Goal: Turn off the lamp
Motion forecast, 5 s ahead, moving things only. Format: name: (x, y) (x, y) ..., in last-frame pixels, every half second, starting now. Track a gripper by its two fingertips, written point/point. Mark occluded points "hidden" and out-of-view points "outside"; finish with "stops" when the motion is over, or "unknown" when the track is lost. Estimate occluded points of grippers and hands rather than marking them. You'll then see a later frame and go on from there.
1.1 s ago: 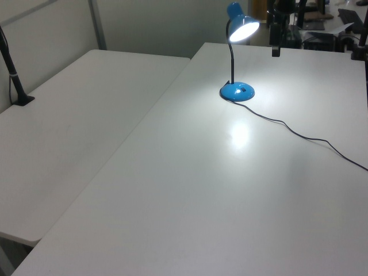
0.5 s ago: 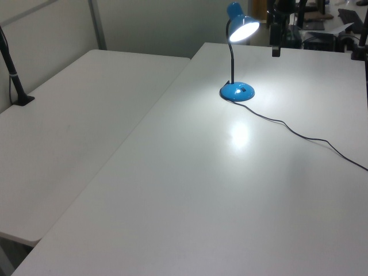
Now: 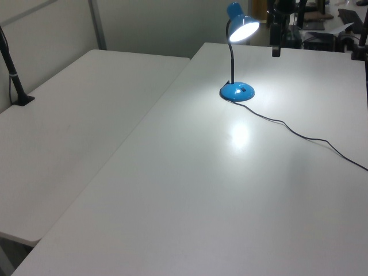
gripper: (282, 43)/(276, 56) (282, 52)/(281, 56) (282, 53)/(282, 53) (277, 51)/(277, 51) (270, 69)/(270, 69) (256, 83)/(256, 83) (250, 87)/(249, 87) (245, 89)/(244, 89) (245, 90)/(245, 91) stops

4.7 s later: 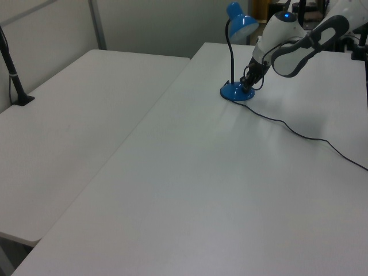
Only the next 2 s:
gripper: (245, 91)/(245, 91) (248, 93)/(248, 93) (250, 99)/(250, 99) (260, 89)/(260, 90) (276, 62)/(274, 67)

